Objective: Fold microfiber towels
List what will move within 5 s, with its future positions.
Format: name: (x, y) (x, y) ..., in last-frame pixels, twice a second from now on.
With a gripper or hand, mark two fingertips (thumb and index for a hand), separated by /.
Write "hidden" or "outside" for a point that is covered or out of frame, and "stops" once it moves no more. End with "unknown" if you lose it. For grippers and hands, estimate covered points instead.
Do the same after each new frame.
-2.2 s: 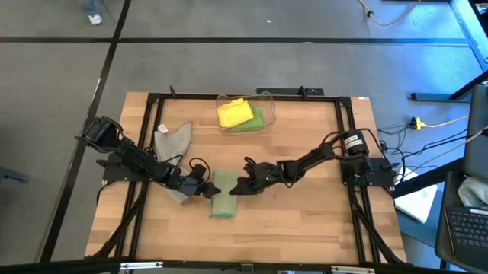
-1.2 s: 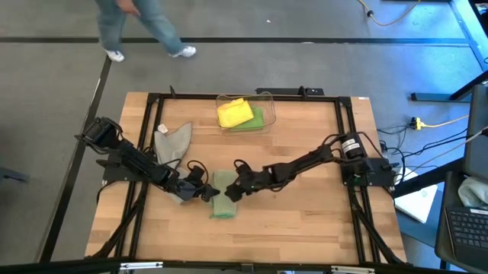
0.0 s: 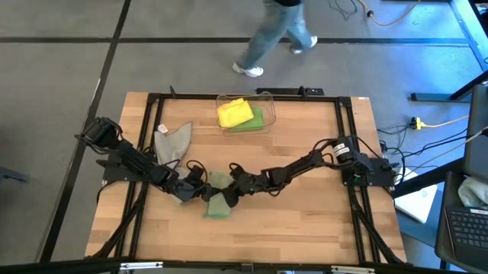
light green microfiber towel: (220, 194) (230, 184) (243, 153) (251, 128) (258, 114) (256, 107) (251, 112) (246, 115) stops
hand on the right: outside outside outside outside outside (276, 271)/(272, 265) (264, 267)/(260, 256) (257, 265)/(253, 252) (256, 266)/(251, 250) (253, 271)/(249, 258) (257, 271)/(255, 259)
robot's left gripper: (216, 188)/(221, 191) (219, 176)/(223, 180) (208, 160)/(212, 165) (212, 160)/(218, 165) (212, 161)/(218, 167) (212, 161)/(218, 167) (208, 151)/(216, 158) stops
robot's right gripper: (225, 190)/(225, 189) (238, 183)/(238, 182) (247, 151)/(247, 151) (256, 120)/(256, 119) (261, 112)/(260, 111) (259, 107)/(259, 106) (252, 112)/(251, 111) (245, 116)/(243, 112) (244, 111)/(241, 100) (243, 120)/(238, 106) (244, 107)/(240, 91)

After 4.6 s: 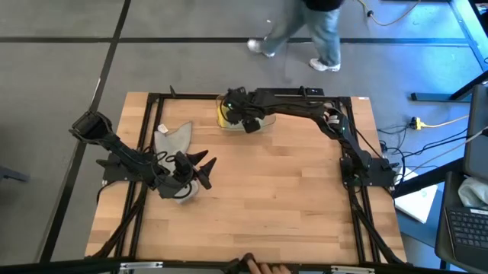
hand on the right: (252, 272)/(249, 260) (258, 271)/(256, 259) (263, 270)/(264, 257) (262, 269)/(265, 253) (259, 269)/(264, 249) (258, 269)/(263, 250) outside outside outside outside outside
robot's left gripper: (209, 151)/(217, 158) (209, 151)/(217, 158) (210, 152)/(217, 159) (210, 152)/(217, 159) (210, 151)/(217, 159) (210, 152)/(217, 159) (210, 151)/(217, 159) (207, 149)/(216, 157) (209, 150)/(217, 159) (212, 142)/(220, 150) (209, 136)/(219, 142)
robot's right gripper: (244, 117)/(239, 103) (239, 111)/(236, 94) (241, 112)/(241, 108) (238, 111)/(238, 111) (234, 116)/(234, 116) (234, 112)/(234, 111) (232, 123)/(231, 122) (224, 138)/(224, 137) (256, 151)/(256, 150) (279, 149)/(279, 148) (283, 158)/(283, 158)

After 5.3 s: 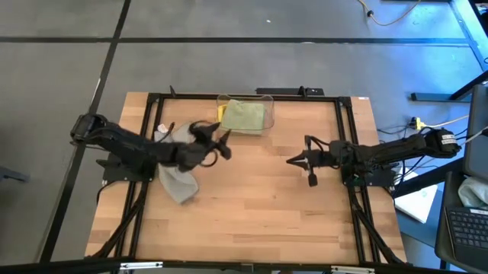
gray microfiber towel: (175, 162) (175, 162) (175, 162) (175, 162) (175, 162) (175, 164) (178, 168) (201, 185) (230, 202) (225, 192) (228, 201)
robot's left gripper: (220, 123)/(230, 129) (198, 112)/(207, 120) (184, 117)/(192, 123) (190, 120)/(196, 125) (184, 124)/(191, 129) (180, 134)/(182, 137) (184, 143)/(184, 143) (217, 173)/(217, 173) (221, 176)/(221, 176) (233, 175)/(233, 175) (239, 192)/(239, 192)
robot's right gripper: (286, 162)/(286, 161) (288, 171)/(288, 170) (292, 180)/(291, 179) (292, 182)/(292, 181) (293, 182)/(292, 181) (292, 180)/(291, 179) (291, 177)/(291, 176) (290, 176)/(289, 175) (295, 189)/(289, 180) (263, 208)/(257, 194) (259, 195)/(253, 182)

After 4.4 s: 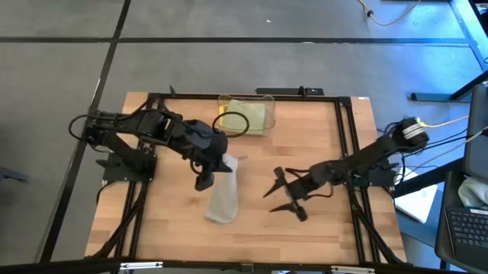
gray microfiber towel: (224, 190) (227, 199) (230, 208) (235, 209) (235, 207) (236, 203) (238, 201) (238, 201) (241, 191) (254, 160) (261, 175)
robot's left gripper: (231, 171)/(231, 171) (238, 191)/(238, 191) (244, 191)/(244, 191) (247, 190)/(247, 190) (245, 184)/(245, 184) (252, 178)/(252, 178) (250, 178)/(250, 178) (245, 177)/(245, 177) (237, 168)/(237, 168) (238, 134)/(238, 134) (236, 178)/(236, 178)
robot's right gripper: (270, 211)/(264, 198) (259, 195)/(252, 182) (260, 196)/(253, 183) (260, 197)/(253, 184) (263, 202)/(255, 189) (253, 201)/(249, 195) (253, 203)/(250, 199) (253, 200)/(253, 200) (254, 176)/(254, 176) (281, 136)/(281, 136) (299, 182)/(299, 181)

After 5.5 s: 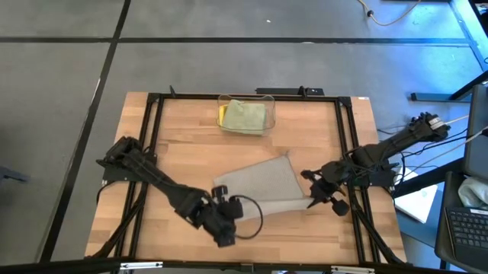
gray microfiber towel: (261, 189) (258, 194) (257, 197) (255, 195) (255, 194) (254, 194) stops
robot's left gripper: (237, 215)/(237, 215) (235, 220)/(235, 220) (225, 216)/(225, 216) (222, 204)/(222, 204) (224, 199)/(224, 199) (223, 200)/(223, 202) (216, 194)/(217, 196) (216, 194)/(217, 196) (213, 199)/(214, 201) (216, 194)/(217, 196) (219, 196)/(220, 198)
robot's right gripper: (307, 207)/(307, 207) (295, 193)/(295, 192) (282, 185)/(282, 185) (280, 177)/(279, 176) (282, 169)/(282, 169) (285, 170)/(284, 165) (284, 164)/(284, 156) (297, 184)/(295, 177) (299, 198)/(297, 192) stops

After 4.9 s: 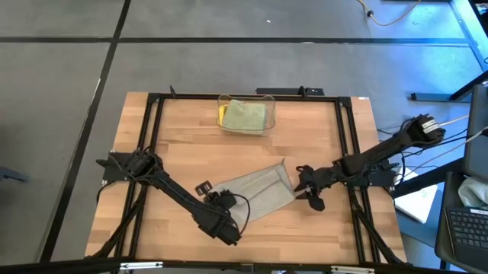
gray microfiber towel: (251, 194) (250, 195) (250, 195) (249, 196) (249, 196) (249, 196) (249, 196) (250, 198) (252, 201) stops
robot's left gripper: (218, 195)/(219, 197) (218, 199)/(219, 201) (211, 200)/(212, 202) (204, 204)/(210, 213) (210, 230)/(219, 238) (209, 225)/(219, 230) (218, 222)/(227, 226) (219, 224)/(228, 229) (219, 221)/(222, 223) (219, 226)/(222, 229) (216, 224)/(222, 229)
robot's right gripper: (296, 199)/(295, 192) (292, 204)/(291, 197) (289, 201)/(289, 201) (290, 201)/(290, 201) (290, 202)/(290, 201) (290, 202)/(290, 201) (290, 202)/(289, 201) (289, 202)/(289, 201) (289, 206)/(289, 206) (293, 201)/(293, 201) (293, 201)/(293, 200)

